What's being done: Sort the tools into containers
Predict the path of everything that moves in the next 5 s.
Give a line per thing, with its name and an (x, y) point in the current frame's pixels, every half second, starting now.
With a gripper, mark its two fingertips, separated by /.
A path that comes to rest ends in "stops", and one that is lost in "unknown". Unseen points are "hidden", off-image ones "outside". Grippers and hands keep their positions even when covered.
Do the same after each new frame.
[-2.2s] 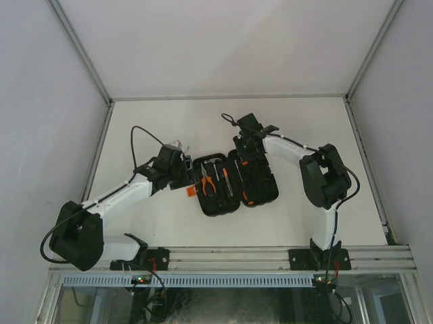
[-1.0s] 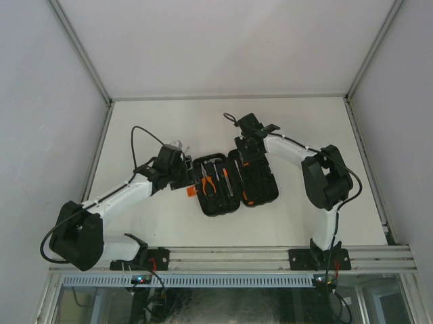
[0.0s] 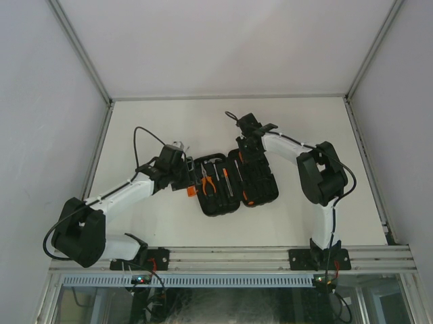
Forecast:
robot's left gripper: (188, 185)/(200, 182) (189, 186)/(200, 182) (189, 186)/(201, 183) (189, 186)/(201, 183) (189, 186)/(201, 183) (189, 187)/(201, 184) (190, 189)/(201, 186) (190, 189)/(201, 187) (189, 188)/(201, 185) (188, 179)/(199, 175) (195, 173)/(206, 169)
robot's right gripper: (244, 163)/(248, 162) (243, 162)/(250, 161) (245, 162)/(249, 161) (246, 168)/(248, 168) (247, 168)/(248, 168) (248, 170)/(248, 170) (248, 173)/(248, 173) (247, 174)/(247, 174) (245, 174)/(245, 174) (244, 159)/(249, 158) (256, 174)/(261, 174)

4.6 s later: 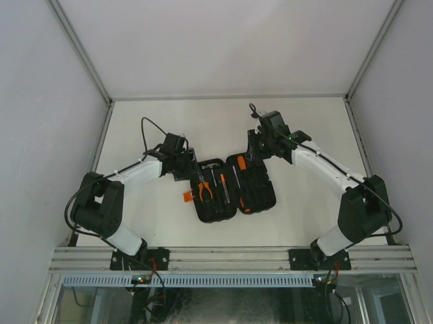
small black and orange screwdriver: hidden (180, 161) (180, 161) (180, 161) (180, 161) (180, 161) (179, 161) (181, 159) (195, 152) (219, 148) (235, 149)
robot's left gripper: (190, 178)/(201, 174) (197, 166)/(208, 163) (174, 154)/(189, 151) (172, 164)/(185, 164) (174, 165)/(183, 165) (174, 167)/(182, 167) (177, 168)/(180, 168) (181, 166)/(182, 166) (190, 156)/(191, 156) (218, 163)/(219, 163) (235, 162)/(236, 162)
robot's right gripper: (247, 157)/(252, 156) (257, 173)/(262, 172) (259, 169)/(266, 169) (259, 171)/(266, 170) (259, 172)/(265, 171) (258, 172)/(265, 172) (258, 172)/(264, 172) (260, 172)/(267, 171) (269, 163)/(278, 164) (268, 152)/(277, 154) (247, 153)/(255, 156)

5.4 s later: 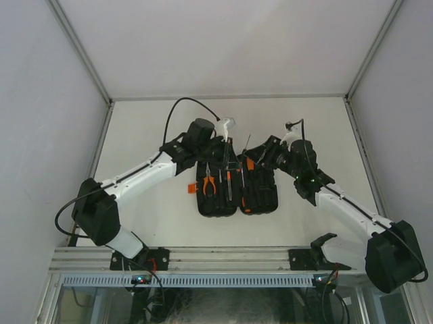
small black and orange screwdriver: (244, 152) (245, 153) (252, 158) (264, 173) (266, 191) (264, 190) (262, 193) stops
robot's left gripper: (241, 166)/(241, 167) (242, 168)/(242, 168) (240, 166)/(247, 168) (226, 157)/(235, 158) (213, 160)/(222, 161) stops
robot's right gripper: (245, 152)/(250, 154) (244, 155)/(246, 156) (250, 158)/(251, 158) (265, 174)/(267, 174) (265, 192)/(266, 192) (264, 186)/(265, 186) (261, 192)/(262, 192) (261, 193)/(265, 192) (261, 186)/(265, 186) (260, 187)/(263, 187) (261, 190)/(262, 190)

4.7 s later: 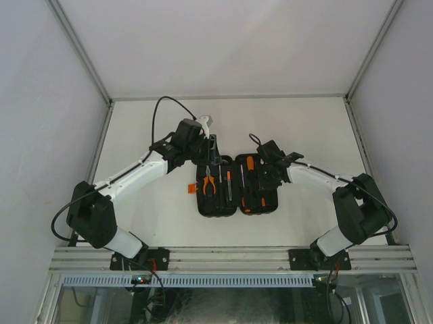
robot's left gripper: (212, 160)/(221, 161) (212, 160)/(221, 161) (212, 161)/(221, 162) (212, 161)/(221, 162) (212, 161)/(220, 161) (211, 162)/(219, 162) (206, 163)/(214, 162) (201, 160)/(209, 159) (193, 160)/(201, 159) (169, 161)/(182, 158) (162, 156)/(177, 154)
robot's right gripper: (260, 189)/(263, 189) (261, 191)/(262, 190) (261, 192)/(264, 192) (261, 191)/(263, 191) (261, 194)/(262, 194) (262, 194)/(262, 194) (262, 197)/(262, 197) (262, 197)/(262, 197) (262, 197)/(262, 197) (257, 182)/(263, 182) (260, 174)/(267, 174)

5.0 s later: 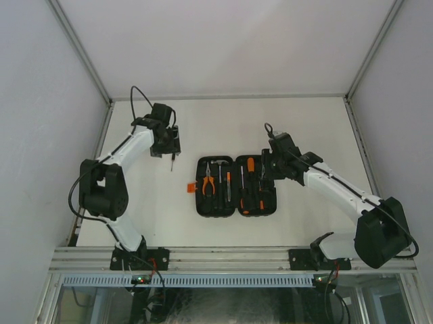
small black and orange screwdriver: (173, 157) (173, 157) (173, 157) (173, 157) (174, 154) (196, 156) (222, 162) (228, 179) (232, 187) (233, 188) (233, 175)
robot's left gripper: (162, 156)/(176, 154) (165, 157)/(176, 156) (169, 157)/(176, 156) (170, 157)/(174, 157) (173, 157)/(174, 156) (195, 143)/(196, 143) (222, 165)/(223, 166) (229, 181)/(230, 181) (232, 188)/(232, 189) (228, 177)/(235, 186) (207, 145)/(219, 150)
robot's right gripper: (260, 175)/(267, 175) (258, 176)/(264, 175) (257, 176)/(264, 176) (257, 177)/(264, 176) (259, 174)/(267, 173) (258, 148)/(270, 145) (244, 166)/(252, 150) (241, 183)/(240, 168) (238, 180)/(237, 175) (241, 182)/(240, 181) (240, 182)/(240, 180)

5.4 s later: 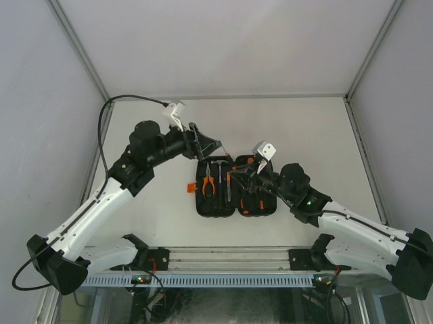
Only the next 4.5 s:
small black and orange screwdriver: (232, 163) (230, 162) (227, 161) (227, 162) (227, 163) (228, 163) (248, 167) (258, 175) (263, 184) (268, 192)
robot's left gripper: (208, 138)/(220, 142) (218, 138)/(223, 139) (223, 138)/(223, 138) (224, 140)/(224, 140) (227, 147)/(227, 147) (227, 148)/(228, 148) (217, 147)/(226, 149) (203, 148)/(215, 149) stops
robot's right gripper: (230, 171)/(231, 170) (226, 169)/(227, 168) (223, 169)/(224, 168) (224, 168)/(231, 161) (225, 163)/(231, 158) (226, 162)/(226, 162) (245, 164)/(246, 164) (266, 181)/(267, 181) (269, 187)/(270, 187) (268, 190)/(269, 190)

